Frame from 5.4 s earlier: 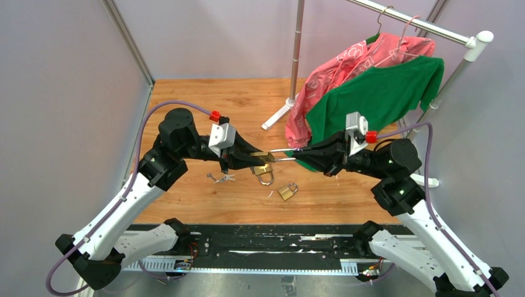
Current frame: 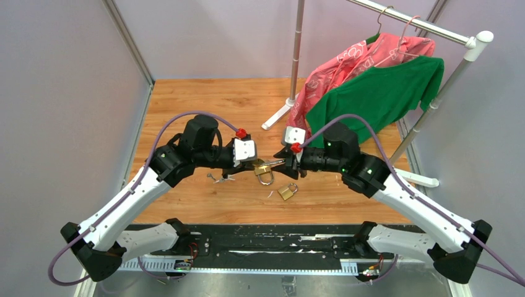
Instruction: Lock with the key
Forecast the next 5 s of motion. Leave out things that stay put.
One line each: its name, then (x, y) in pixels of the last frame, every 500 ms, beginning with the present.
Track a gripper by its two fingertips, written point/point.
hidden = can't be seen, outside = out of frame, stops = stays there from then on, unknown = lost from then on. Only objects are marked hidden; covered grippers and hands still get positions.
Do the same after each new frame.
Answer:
long-shackle brass padlock: (266, 164) (263, 165) (261, 166) (259, 166) (257, 165) (262, 158) (271, 149) (276, 144) stops
robot's left gripper: (255, 164)/(255, 167) (252, 165)/(252, 167) (252, 165)/(252, 167) (253, 166)/(253, 168) (252, 166)/(253, 168) (252, 165)/(253, 167) (252, 149)/(255, 168) (266, 145)/(267, 160) (266, 141)/(268, 151) stops
robot's right gripper: (271, 168)/(273, 157) (267, 172)/(269, 154) (259, 172)/(260, 155) (256, 172)/(257, 159) (254, 168)/(254, 158) (253, 164)/(253, 161) (265, 150)/(265, 147) (269, 141)/(269, 137) stops

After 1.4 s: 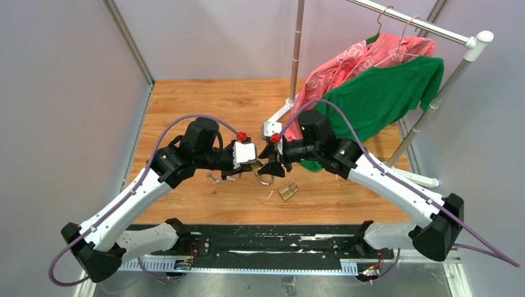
long-shackle brass padlock: (259, 167) (257, 165) (259, 161) (268, 152) (276, 144) stops
robot's left gripper: (252, 166)/(253, 168) (252, 166)/(253, 168) (252, 166)/(252, 168) (250, 149)/(254, 167) (262, 144)/(264, 158) (266, 142)/(268, 151) (268, 144)/(269, 148) stops
robot's right gripper: (258, 171)/(258, 158) (254, 168)/(254, 159) (253, 164)/(252, 163) (263, 153)/(264, 150) (269, 142)/(269, 138) stops

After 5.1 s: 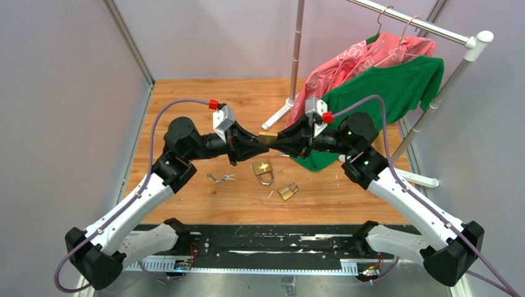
long-shackle brass padlock: (275, 143) (277, 149) (277, 148) (276, 148) (276, 148) (270, 151) (264, 155) (264, 154) (264, 151) (265, 149) (269, 150)
robot's right gripper: (267, 143)/(267, 138) (265, 142)/(266, 133) (266, 143)/(267, 134) (266, 141)/(267, 139) (265, 142)/(265, 140) (265, 144)/(265, 137) (266, 142)/(267, 137) (276, 153)/(279, 134) (266, 168)/(269, 152) (262, 163)/(262, 162) (280, 161)/(280, 161)

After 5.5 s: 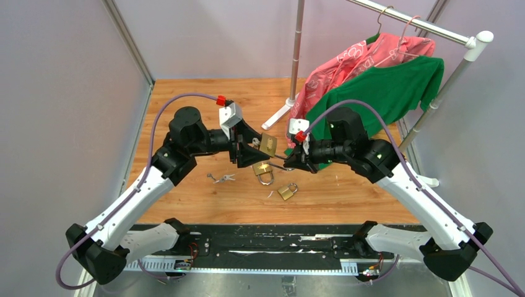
long-shackle brass padlock: (272, 151) (273, 151) (273, 152) (272, 146) (270, 135) (269, 128) (269, 125) (268, 121) (267, 117) (268, 121) (272, 133)
robot's left gripper: (267, 140)/(270, 156) (269, 143)/(271, 152) (270, 148)/(271, 153) (271, 150)/(271, 153) (267, 139)/(268, 141) (265, 124)/(266, 127) (266, 124)/(267, 128) (264, 121)/(265, 124) (266, 120)/(267, 124) (268, 131)/(269, 134) (271, 141)/(271, 144)
robot's right gripper: (284, 163)/(284, 163) (285, 163)/(285, 163) (283, 163)/(283, 163) (283, 162)/(283, 162) (285, 152)/(294, 136) (283, 117)/(296, 119) (273, 114)/(284, 118) (282, 107)/(298, 114) (271, 110)/(278, 114) (285, 112)/(286, 111) (283, 128)/(286, 121)

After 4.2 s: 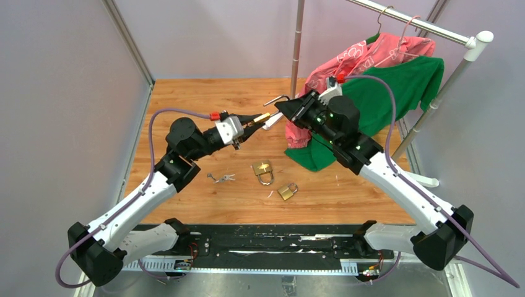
long-shackle brass padlock: (267, 115) (270, 127) (273, 138) (273, 144) (273, 150) (272, 153) (271, 155) (267, 158) (262, 161) stops
robot's left gripper: (264, 119)/(265, 122) (271, 140)/(271, 142) (270, 144)/(271, 146) (270, 153)/(270, 155) (269, 156)/(269, 159) (268, 160)/(268, 163) (268, 162)/(268, 164) (257, 163)/(257, 166) stops
robot's right gripper: (276, 105)/(278, 106) (284, 118)/(285, 117) (279, 140)/(282, 130) (281, 144)/(283, 138) (284, 145)/(284, 141) (282, 149)/(282, 148) (280, 150)/(280, 149) (277, 160)/(278, 158) (271, 162)/(271, 161) stops

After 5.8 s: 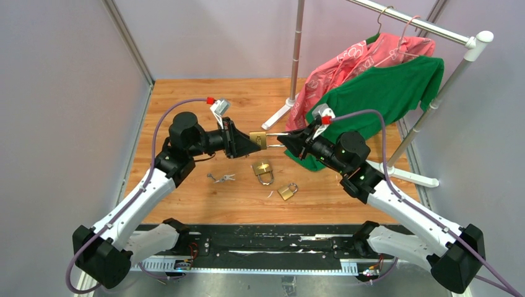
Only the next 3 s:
robot's left gripper: (260, 144)/(261, 145) (260, 138)/(261, 139) (259, 128)/(261, 129) (257, 128)/(258, 131) (261, 134)/(262, 137) stops
robot's right gripper: (276, 138)/(277, 136) (275, 133)/(277, 131) (273, 133)/(275, 131) (273, 131)/(275, 129) (278, 141)/(280, 139) (278, 144)/(280, 141) (275, 151)/(276, 151)

